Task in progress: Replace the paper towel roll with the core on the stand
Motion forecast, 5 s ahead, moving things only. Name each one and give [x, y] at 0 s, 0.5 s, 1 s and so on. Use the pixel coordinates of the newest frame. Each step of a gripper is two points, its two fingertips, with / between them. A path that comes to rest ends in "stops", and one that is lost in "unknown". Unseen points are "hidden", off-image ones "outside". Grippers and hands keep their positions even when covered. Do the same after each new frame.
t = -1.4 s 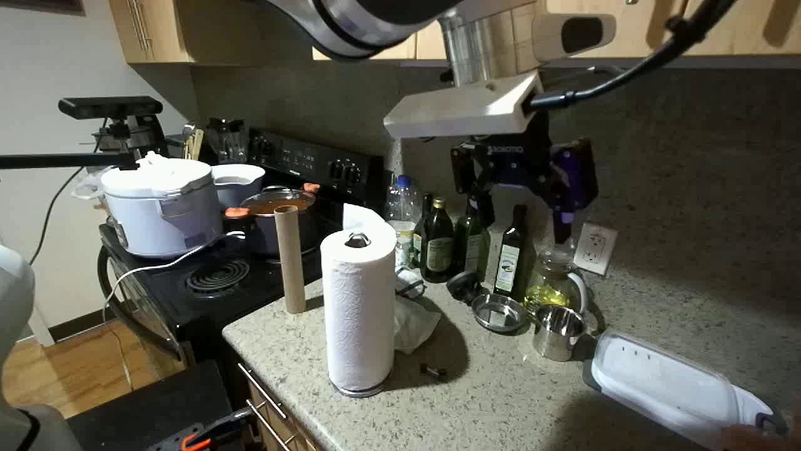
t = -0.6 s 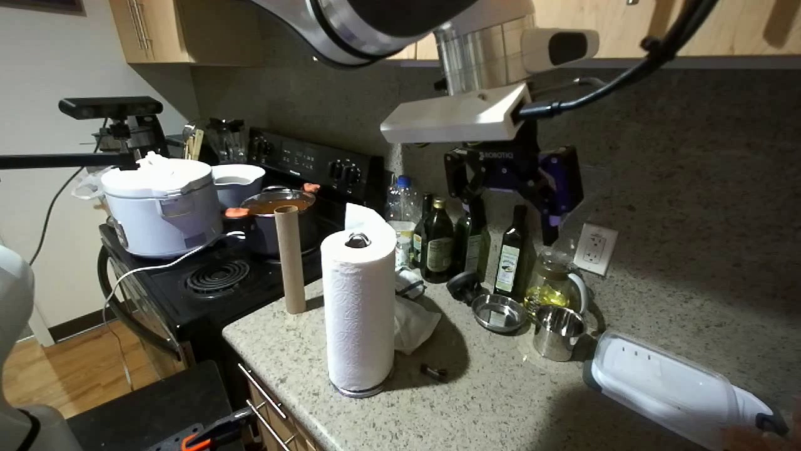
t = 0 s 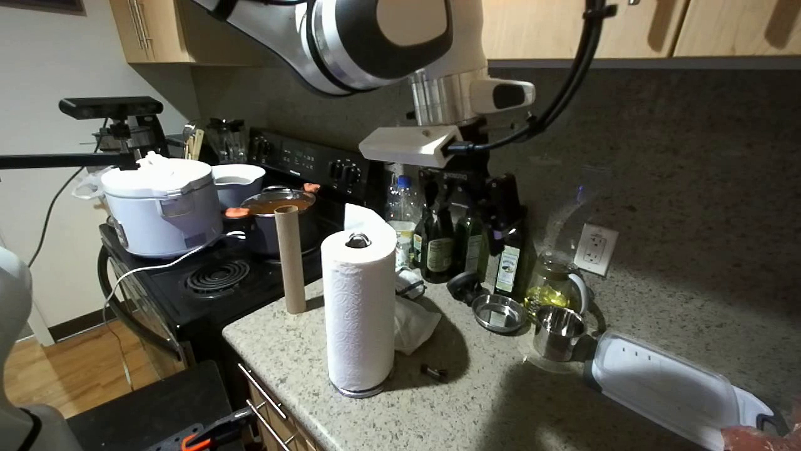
gripper: [497, 250]/[449, 235] [477, 261]/[437, 243] [474, 257]/[434, 240] [439, 253]/[403, 235] [402, 258]/[373, 231] [370, 259]/[348, 225] [361, 265]/[339, 230] [364, 270]/[342, 234] [367, 280]/[349, 241] [373, 284]/[356, 244] [374, 290]/[359, 250]

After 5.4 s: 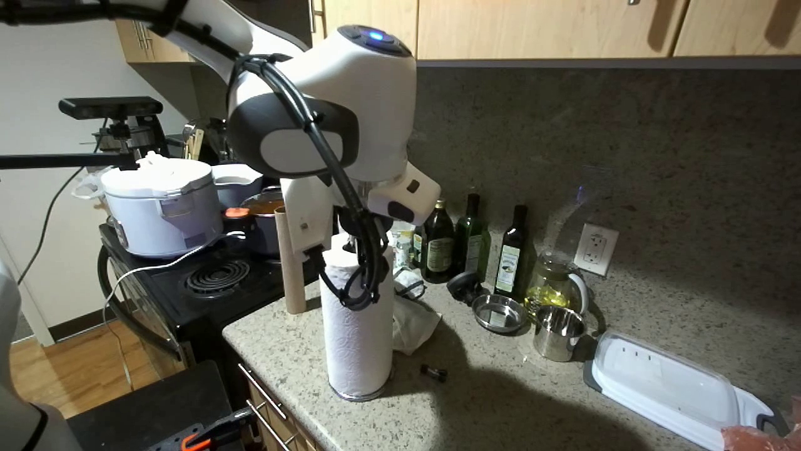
white paper towel roll: [357, 314] [362, 304] [367, 294] [370, 286] [372, 266] [374, 243] [374, 218] [377, 192] [378, 160] [376, 133] [367, 104]
chrome paper towel stand: [358, 318] [360, 315] [363, 313] [365, 313] [367, 311] [368, 308] [368, 308] [374, 306] [379, 303] stops
gripper: [369, 285]/[361, 263] [369, 275]/[363, 261] [375, 263]/[367, 250] [378, 247]/[370, 236] [376, 218]/[366, 209] [378, 192]/[367, 184] [379, 163]/[367, 157] [378, 132]/[366, 127] [377, 97]/[364, 94] [373, 68]/[359, 67] [355, 32]/[341, 34]

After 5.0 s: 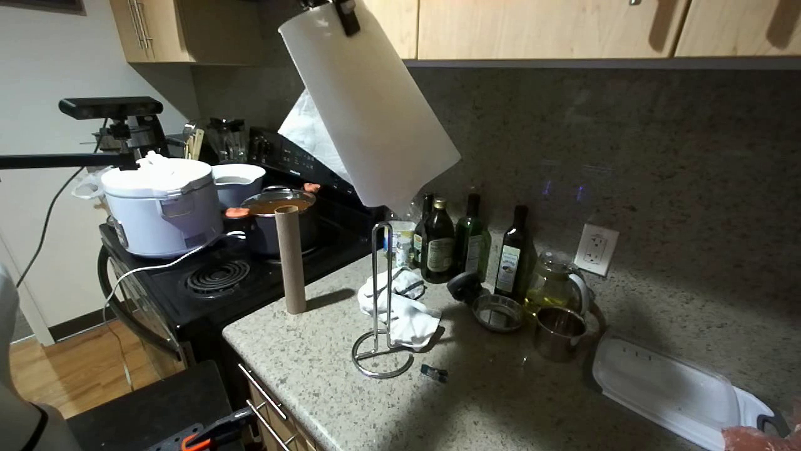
white paper towel roll: [367, 104] [364, 88] [386, 108] [429, 159] [456, 212] [459, 264] [459, 299] [458, 321] [452, 345] [452, 361] [451, 366]
gripper: [355, 32]/[341, 34] outside/[331, 4] [360, 13]/[348, 17] [391, 67]/[382, 64] [427, 137]/[421, 126] [438, 210]/[435, 193] [445, 253]/[443, 234] [437, 273]/[435, 256] [432, 301]/[431, 283] [433, 320]/[434, 301] [432, 334]/[433, 314]

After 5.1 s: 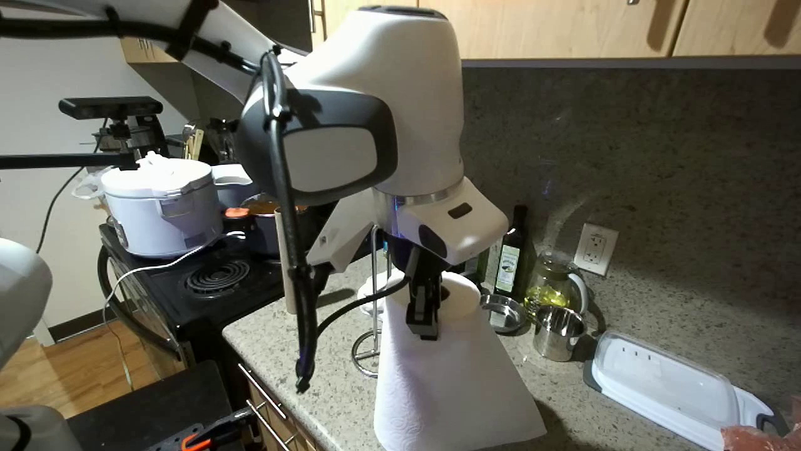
gripper: [431, 336]/[433, 316] [431, 337]/[433, 317] [431, 334]/[432, 315] [430, 333]/[431, 310] [428, 337]/[430, 288] [432, 304]/[429, 258] [424, 265]/[416, 225] [401, 241]/[390, 207] [376, 226]/[361, 197] [347, 201]/[325, 179] [325, 207]/[299, 186]

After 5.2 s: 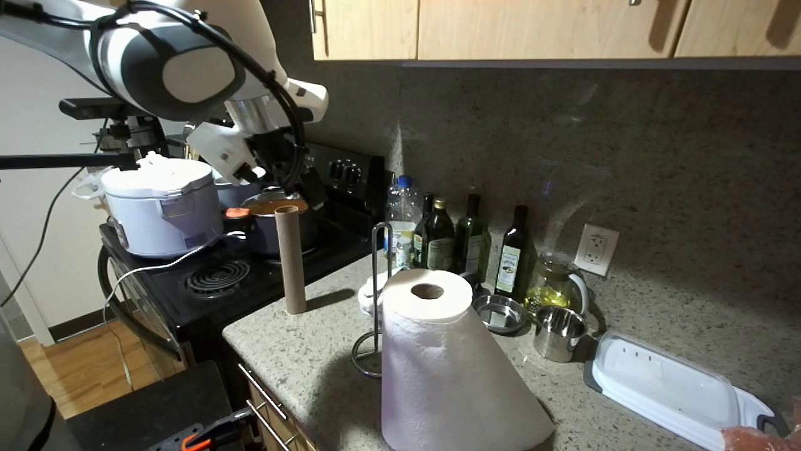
gripper: [320, 213]/[293, 193] [318, 215]/[289, 197] [318, 215]/[289, 197] [304, 212]/[276, 191] [296, 211]/[269, 189] [300, 215]/[274, 195] [304, 219]/[284, 205] [306, 216]/[288, 204] [296, 212]/[294, 211] [293, 213]/[293, 213] [293, 198]/[292, 197]

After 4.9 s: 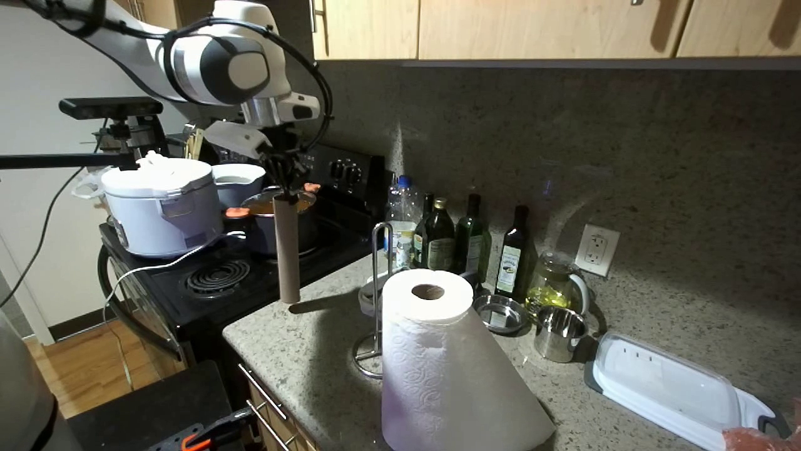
brown cardboard core: [287, 249] [286, 226] [288, 196] [292, 168] [302, 146] [307, 126] [309, 108] [318, 104] [326, 114] [332, 125] [335, 135]
gripper: [294, 201]/[294, 201] [283, 170]/[282, 170] [275, 136]/[275, 136] [267, 102]/[267, 102] [269, 78]/[269, 78] [265, 52]/[264, 52] [264, 27]/[264, 27] [275, 18]/[275, 18] [291, 35]/[291, 35] [305, 48]/[305, 48] [311, 56]/[311, 56]

